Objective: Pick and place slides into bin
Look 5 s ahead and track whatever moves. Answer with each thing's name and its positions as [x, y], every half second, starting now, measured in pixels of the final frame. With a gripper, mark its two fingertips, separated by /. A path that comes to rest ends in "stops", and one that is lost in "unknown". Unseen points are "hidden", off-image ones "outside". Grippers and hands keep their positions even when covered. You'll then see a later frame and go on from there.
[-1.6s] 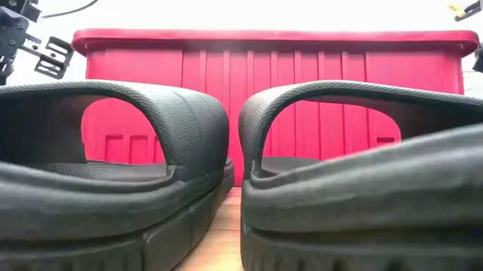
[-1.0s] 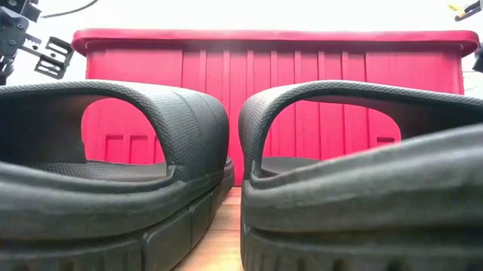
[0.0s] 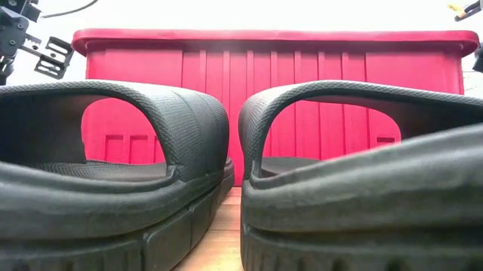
left gripper: [72, 48]/[60, 77] [74, 48]/[63, 77] [76, 48]/[66, 77] [75, 40]/[64, 66] [70, 19]/[55, 40] [65, 2]/[48, 19] outside outside outside outside outside
right gripper: [449, 6]/[456, 20] [447, 7]/[455, 20] [446, 8]/[454, 21] [444, 9]/[453, 21] [443, 11]/[453, 23] [445, 10]/[455, 20] [457, 0]/[464, 6] outside outside outside outside

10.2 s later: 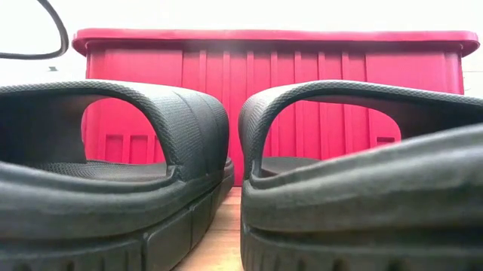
left gripper: outside outside outside outside outside outside [166, 55]/[180, 55] [186, 89]/[199, 89] [195, 109]/[210, 109] [194, 111]/[213, 111] [189, 96]/[214, 96]

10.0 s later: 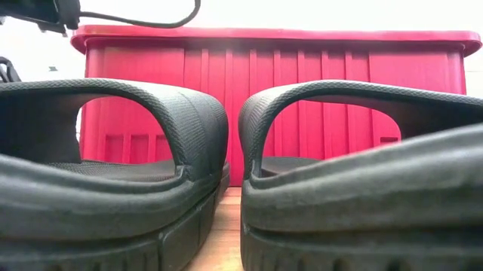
black slide sandal: hidden hidden hidden [6, 59] hidden hidden [168, 2] hidden hidden hidden hidden
left gripper: outside outside outside outside outside outside outside outside [203, 83]/[216, 83] [206, 103]/[220, 103] [205, 116]/[219, 116]

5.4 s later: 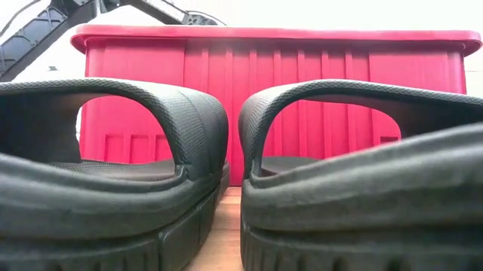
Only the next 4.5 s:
left gripper: [204, 122]/[217, 122] [197, 120]/[225, 120] [195, 117]/[228, 117] [199, 77]/[229, 78] [204, 36]/[229, 38] outside outside outside outside outside

